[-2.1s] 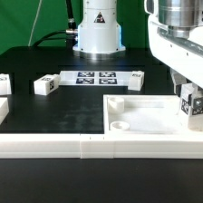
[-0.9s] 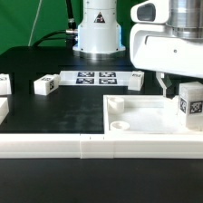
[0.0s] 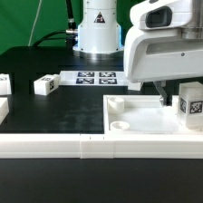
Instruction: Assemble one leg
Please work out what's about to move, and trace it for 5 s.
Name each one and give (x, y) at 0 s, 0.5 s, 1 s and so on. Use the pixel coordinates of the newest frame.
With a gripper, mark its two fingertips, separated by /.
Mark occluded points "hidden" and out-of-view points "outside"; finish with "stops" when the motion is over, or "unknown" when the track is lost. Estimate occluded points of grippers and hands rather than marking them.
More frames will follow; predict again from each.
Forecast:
gripper: (171, 105)/outside (182, 104)/(201, 102) (182, 104)/(201, 104) (181, 102)/(198, 107) (181, 101)/(191, 108) (184, 100)/(190, 108) (188, 98)/outside (182, 101)/outside (175, 102)/outside (176, 105)/outside (184, 105)/outside

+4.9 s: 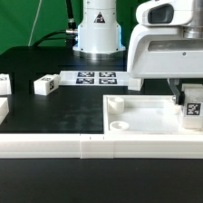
gripper: (184, 105)/outside (182, 104)/(201, 107) (181, 103)/(195, 109) (184, 101)/(189, 109) (186, 100)/(188, 110) (183, 98)/outside (177, 100)/outside (172, 102)/outside (182, 103)/outside (183, 103)/(201, 106) (184, 101)/(196, 108)

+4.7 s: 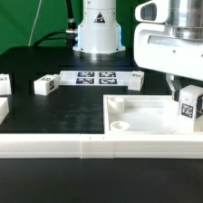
gripper: (183, 102)/(200, 107) (185, 101)/(194, 108) (191, 100)/(191, 108) (192, 99)/(192, 110) (185, 97)/(201, 113) (175, 100)/outside (169, 103)/outside (171, 105)/outside (177, 105)/(196, 108) (179, 104)/(193, 110) (182, 103)/(188, 110)

